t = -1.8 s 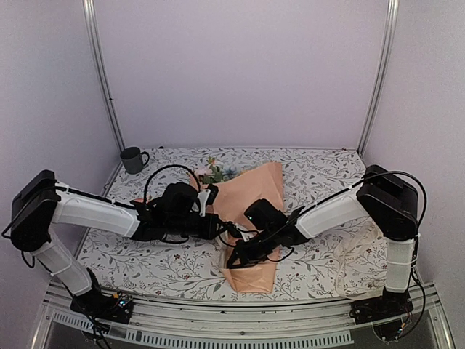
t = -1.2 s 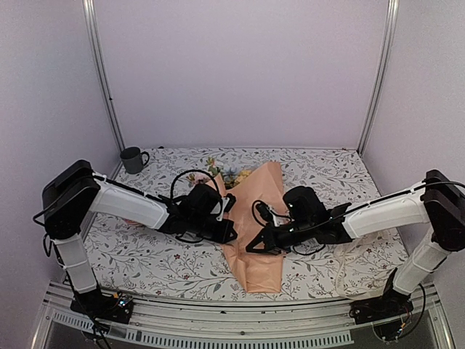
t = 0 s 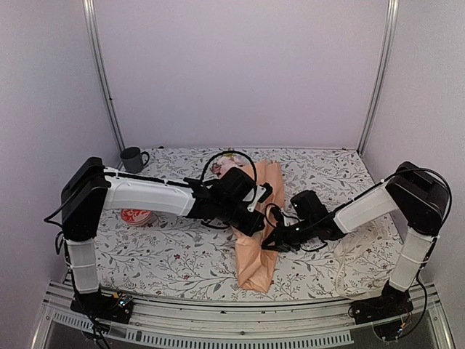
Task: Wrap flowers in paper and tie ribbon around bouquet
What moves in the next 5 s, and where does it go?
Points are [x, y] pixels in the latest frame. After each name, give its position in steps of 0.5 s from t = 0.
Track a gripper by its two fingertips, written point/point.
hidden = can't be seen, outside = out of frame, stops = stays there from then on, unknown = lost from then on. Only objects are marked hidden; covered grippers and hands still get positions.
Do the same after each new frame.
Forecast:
bunch of artificial flowers: [242, 189] [243, 191] [242, 191] [250, 189] stops
robot's left gripper: [263, 228]/[263, 228] [260, 240]/[260, 240] [262, 236]/[262, 236] [273, 238]/[273, 238] [269, 243]/[269, 243] [269, 244]/[269, 244] [268, 244]/[268, 244] [266, 241]/[273, 249] [272, 236]/[276, 243] [261, 248]/[263, 252] [266, 254]/[270, 262]
robot's right gripper: [262, 246]/[262, 246] [272, 224]/[274, 225] [271, 237]/[273, 238] [271, 237]/[272, 238] [287, 217]/[290, 220] [285, 167]/[300, 175] [279, 186]/[290, 191] [285, 195]/[285, 195] [283, 198]/[284, 198] [278, 191]/[279, 191] [278, 191]/[278, 191]

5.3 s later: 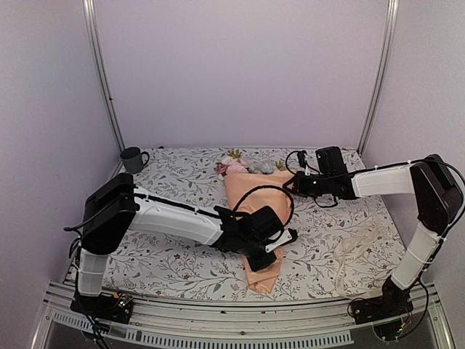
cream printed ribbon: [358, 258] [358, 258] [358, 258] [358, 258] [358, 258] [358, 258] [358, 258] [358, 258] [358, 258] [364, 223] [371, 175]
robot's left gripper: [267, 255]/[271, 264] [270, 256]/[275, 268] [271, 257]/[276, 269] [271, 257]/[276, 269] [270, 258]/[275, 270] [260, 244]/[266, 263] [266, 255]/[272, 269] stops
robot's right gripper: [285, 186]/[285, 186] [290, 196]/[298, 200] [294, 212]/[312, 220] [282, 218]/[293, 228] [283, 227]/[284, 228] [284, 227]/[284, 228] [284, 223]/[285, 224] [313, 205]/[326, 210] [332, 244]/[348, 248] [335, 247]/[336, 247] [382, 90]/[383, 90]

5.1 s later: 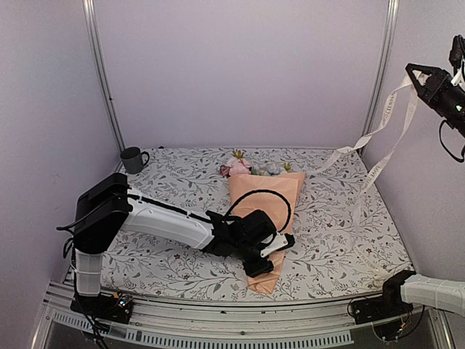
cream printed ribbon: [373, 161] [352, 209] [337, 225] [326, 229] [324, 239] [323, 233] [333, 240] [334, 248] stops
robot's right gripper: [402, 68]/[402, 69] [335, 166]/[335, 166] [324, 199]/[324, 199] [329, 141]/[329, 141] [348, 192]/[350, 193] [325, 172]/[326, 172] [348, 179]/[348, 179] [350, 206]/[372, 209] [288, 224]/[298, 225] [282, 216]/[297, 223] [277, 215]/[286, 220]

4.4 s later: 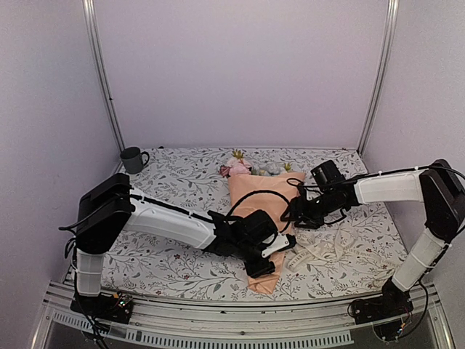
peach wrapping paper: [264, 222] [263, 222] [258, 218] [251, 215] [249, 214] [247, 214] [247, 210] [249, 207] [252, 203] [253, 208] [250, 225]
bunch of artificial flowers: [256, 191] [256, 191] [252, 188] [247, 186] [245, 185] [244, 185] [242, 183] [245, 182] [247, 180] [248, 183] [246, 195]
cream printed ribbon: [333, 250] [333, 250] [333, 250] [333, 250] [333, 249] [333, 249] [329, 251] [317, 254] [306, 254] [287, 245] [259, 229]
robot's left gripper: [266, 257]/[272, 273] [266, 257]/[272, 273] [265, 256]/[271, 272] [285, 223]/[286, 242] [285, 218]/[283, 232] [281, 231]/[281, 231] [282, 283]/[282, 283] [204, 272]/[204, 272] [202, 290]/[202, 290] [188, 223]/[188, 223] [177, 123]/[177, 123]
robot's right gripper: [282, 218]/[296, 224] [277, 214]/[287, 221] [276, 215]/[276, 215] [268, 207]/[269, 207] [264, 208]/[264, 208] [264, 208]/[264, 208] [263, 203]/[263, 203] [266, 196]/[266, 196] [267, 187]/[267, 187] [271, 197]/[271, 197] [268, 214]/[268, 214]

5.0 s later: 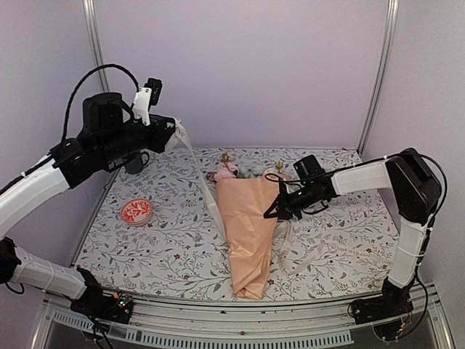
bunch of artificial flowers: [245, 196] [240, 199] [240, 200] [240, 200] [240, 200] [240, 200] [240, 200] [240, 200] [237, 199] stops
cream printed ribbon: [259, 229] [290, 246] [291, 246] [291, 246] [291, 246] [278, 245] [259, 243] [240, 258] [234, 260] [237, 248] [242, 251]
robot's left gripper: [180, 124]/[180, 124] [254, 220]/[254, 220] [259, 238]/[259, 238] [259, 238]/[259, 238] [259, 239]/[259, 239] [259, 239]/[259, 239] [258, 238]/[258, 238] [257, 237]/[257, 237] [255, 229]/[255, 229] [249, 191]/[249, 191] [281, 222]/[281, 222]
robot's right gripper: [265, 216]/[265, 217] [261, 220]/[261, 220] [269, 210]/[280, 215] [320, 242]/[342, 244] [318, 250]/[344, 245] [325, 242]/[325, 242] [306, 177]/[307, 177] [229, 255]/[229, 255] [227, 256]/[228, 256] [245, 251]/[245, 251] [245, 242]/[245, 242]

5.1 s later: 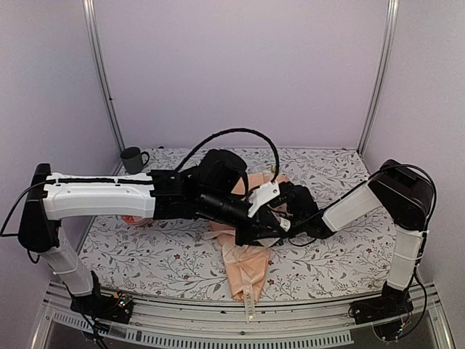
cream printed ribbon: [243, 252] [240, 248] [240, 245] [240, 238] [239, 233] [237, 232] [242, 235] [245, 235] [246, 235] [247, 231] [250, 227]
robot's left gripper: [284, 235]/[284, 235] [278, 228]/[278, 228] [262, 219]/[262, 219] [274, 251]/[274, 251] [270, 230]/[270, 230] [265, 213]/[275, 232] [268, 217]/[277, 245] [236, 219]/[246, 237] [226, 225]/[232, 242] [241, 236]/[246, 248] [240, 237]/[246, 250]
robot's right gripper: [246, 241]/[246, 241] [248, 242]/[248, 242] [251, 225]/[252, 225] [244, 184]/[244, 184] [239, 168]/[240, 168] [238, 181]/[238, 181] [249, 208]/[249, 208] [251, 210]/[252, 210] [249, 207]/[249, 207] [247, 197]/[247, 197] [261, 166]/[261, 166]

